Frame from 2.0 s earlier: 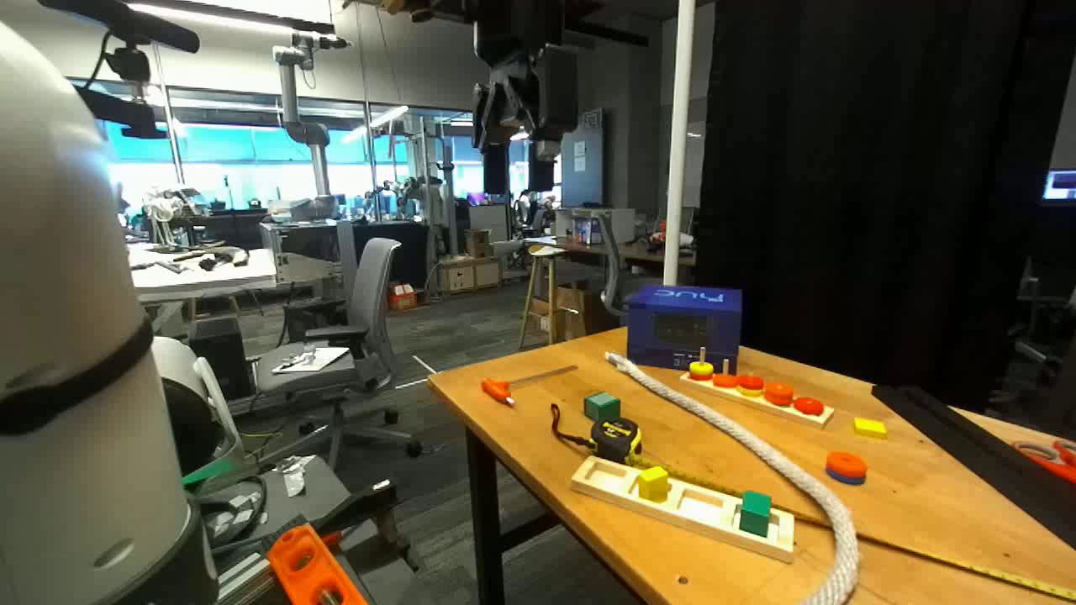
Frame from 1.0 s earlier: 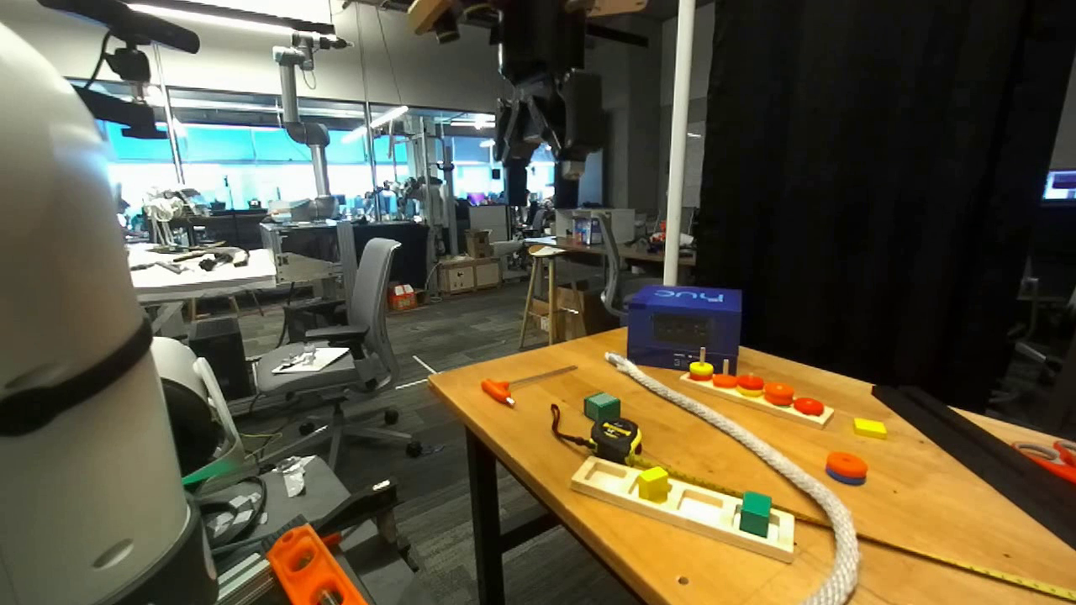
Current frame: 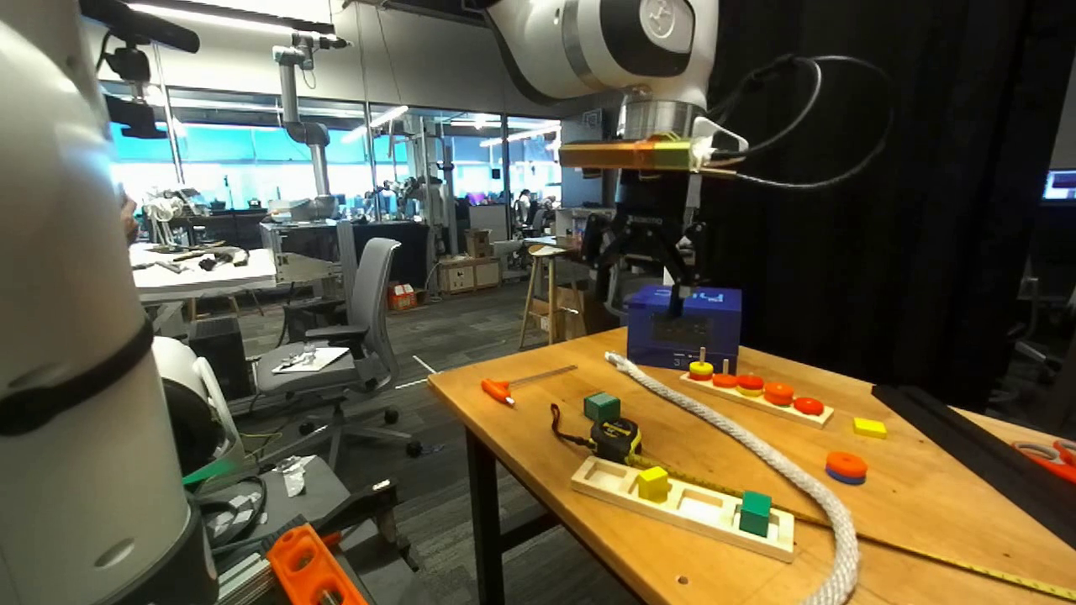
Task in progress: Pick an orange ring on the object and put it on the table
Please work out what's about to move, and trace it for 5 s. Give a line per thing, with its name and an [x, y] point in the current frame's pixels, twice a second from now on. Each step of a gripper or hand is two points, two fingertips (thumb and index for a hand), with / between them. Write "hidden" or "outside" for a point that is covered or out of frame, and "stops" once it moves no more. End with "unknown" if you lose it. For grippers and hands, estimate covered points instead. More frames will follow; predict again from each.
human hand: [123, 200]/[129, 205] [121, 195]/[130, 202] [127, 204]/[133, 211] [147, 218]/[138, 230] [152, 208]/[141, 221] [175, 216]/[162, 230] [200, 227]/[186, 240] [224, 237]/[209, 251] stops
gripper: [674, 318]/[605, 304] [711, 346]/[633, 327] [723, 322]/[654, 310] [733, 339]/[684, 336] [724, 362]/[692, 365] [724, 341]/[697, 350] [750, 341]/[729, 353] [770, 367]/[753, 382] [781, 373]/[765, 387] [792, 381]/[776, 395] [796, 383]/[780, 396]

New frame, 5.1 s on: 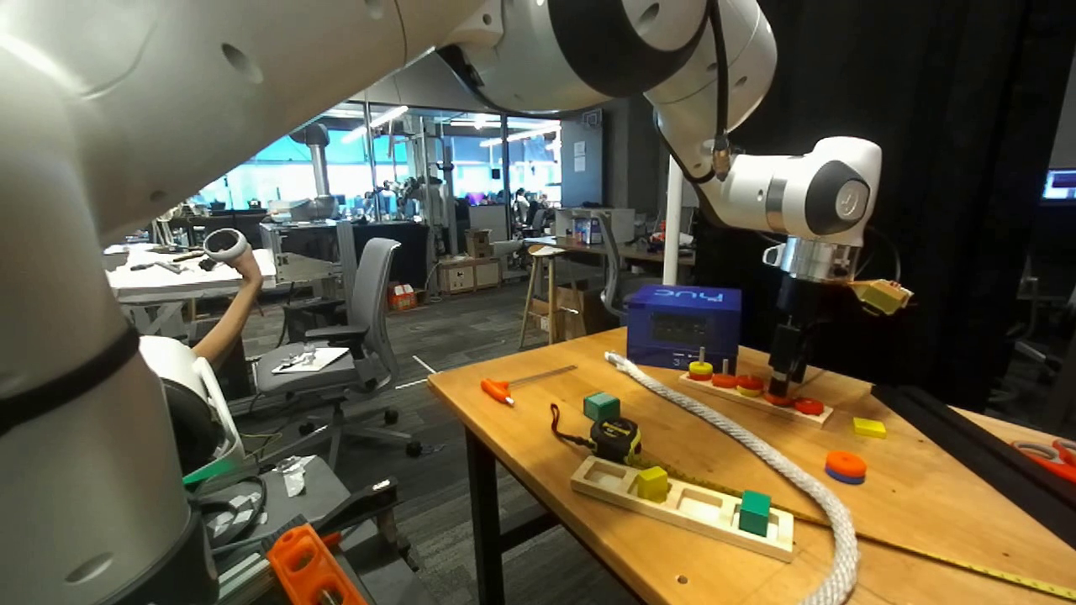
orange ring: [778, 390] [778, 391] [779, 389] [797, 366] [815, 343] [853, 341] [888, 350] [928, 376] [947, 421] [941, 461] [935, 480]
human hand: [229, 244]/[213, 257] [227, 239]/[212, 254] [222, 234]/[207, 249] [200, 223]/[186, 237] [178, 212]/[165, 225] [158, 224]/[143, 238] [145, 247]/[129, 261] [136, 268]/[124, 286] [121, 282]/[112, 301] [127, 296]/[119, 314] [150, 310]/[136, 329]
gripper: [796, 383]/[780, 397] [792, 396]/[783, 402] [791, 396]/[784, 401] [792, 372]/[786, 378] [831, 347]/[823, 352] [874, 346]/[865, 350] [913, 356]/[901, 360] [958, 383]/[945, 388] [979, 435]/[965, 442] [970, 478]/[955, 487] [963, 493]/[949, 503]

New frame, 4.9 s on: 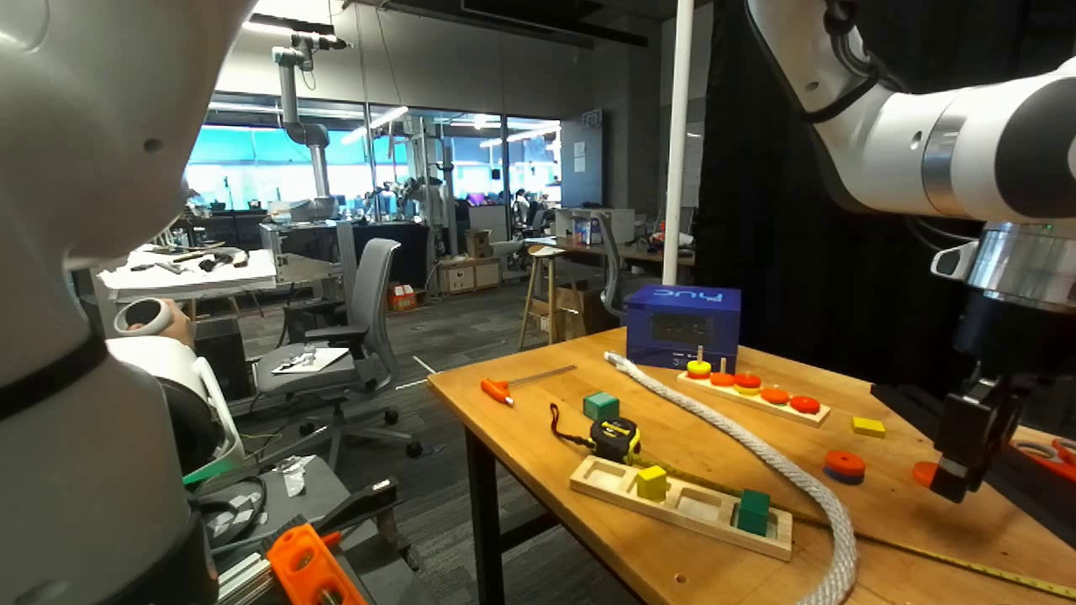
orange ring: [936, 476] [929, 502] [924, 520] [924, 534] stops
human hand: [148, 309]/[134, 328] [156, 314]/[141, 333] [160, 314]/[145, 333] [161, 313]/[146, 331] [144, 258]/[131, 272] outside outside outside outside outside outside
gripper: [964, 490]/[950, 500] [952, 525]/[938, 535] [947, 539]/[933, 549] [951, 536]/[932, 550] [953, 513]/[923, 534] [891, 386]/[842, 384] [839, 223]/[760, 213] [784, 80]/[689, 87] outside outside outside/[567, 31]

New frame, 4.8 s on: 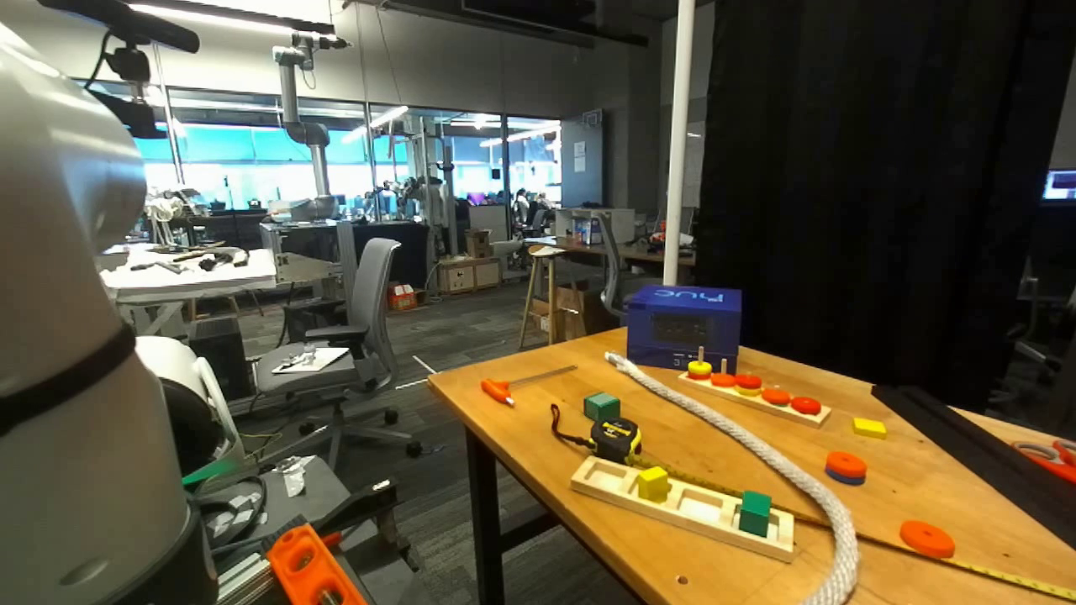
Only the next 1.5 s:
gripper: outside/[622, 27] outside/[517, 21] outside/[504, 2] outside/[528, 24]

